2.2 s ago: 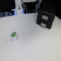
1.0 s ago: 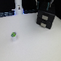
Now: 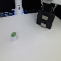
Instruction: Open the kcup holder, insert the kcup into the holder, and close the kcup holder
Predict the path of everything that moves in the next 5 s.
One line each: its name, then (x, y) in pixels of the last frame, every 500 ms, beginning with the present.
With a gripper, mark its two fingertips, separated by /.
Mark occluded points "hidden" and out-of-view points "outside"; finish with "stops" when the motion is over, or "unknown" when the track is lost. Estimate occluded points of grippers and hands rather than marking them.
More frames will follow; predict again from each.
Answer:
black K-cup holder drawer with silver handle: (47, 13) (47, 13) (47, 13) (47, 13) (47, 13) (46, 13) (46, 15) (46, 17) (45, 18) (45, 19) (45, 21)
robot gripper: (42, 10)/(51, 13) (42, 14)/(50, 17) (42, 18)/(49, 21) (42, 18)/(49, 21) (42, 18)/(48, 21) (42, 19)/(48, 21) (41, 21)/(47, 24) (40, 24)/(47, 26) (39, 26)/(46, 28) (39, 27)/(46, 30) (38, 29)/(46, 32)

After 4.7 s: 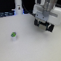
black K-cup holder drawer with silver handle: (45, 20) (45, 21) (44, 22) stops
robot gripper: (39, 28)/(46, 30) (38, 30)/(46, 33) (37, 30)/(46, 34) (35, 27)/(43, 33) (32, 25)/(41, 33) (29, 24)/(35, 33) (26, 22)/(29, 32) (22, 24)/(23, 34) (18, 28)/(17, 37) (13, 31)/(12, 41) (13, 34)/(12, 44)

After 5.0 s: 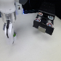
white K-cup with green lid: (14, 37) (14, 37) (15, 37) (17, 28) (23, 18) (30, 11) (36, 8) (40, 8) (43, 9) (43, 11) (43, 13)
robot gripper: (13, 34)/(12, 44) (14, 35)/(13, 43) (15, 35)/(13, 40) (17, 26)/(16, 31) (22, 16)/(23, 21) (28, 10)/(31, 13) (33, 8)/(38, 10) (37, 7)/(43, 9) (39, 8)/(45, 10) (40, 11)/(46, 13) (40, 12)/(46, 14)

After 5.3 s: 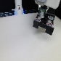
white K-cup with green lid: (43, 14) (44, 13) (45, 14) (45, 16) (45, 18) (44, 20) (44, 20) (44, 20) (44, 20) (44, 20) hidden
robot gripper: (40, 13)/(45, 15) (41, 13)/(47, 15) (42, 14)/(48, 16) (42, 15)/(48, 18) (42, 17)/(48, 20) (42, 19)/(48, 21) (41, 17)/(50, 19) (40, 16)/(51, 18) (38, 17)/(49, 20) (36, 21)/(47, 25) (37, 26)/(48, 30)

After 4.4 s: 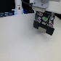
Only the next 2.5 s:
black K-cup holder drawer with silver handle: (45, 22) (45, 22) (45, 22) (45, 22) (45, 20) (45, 18)
robot gripper: (36, 20)/(47, 24) (37, 25)/(48, 29) (37, 30)/(49, 33) (38, 32)/(48, 33) (40, 31)/(49, 30) (43, 29)/(51, 28)

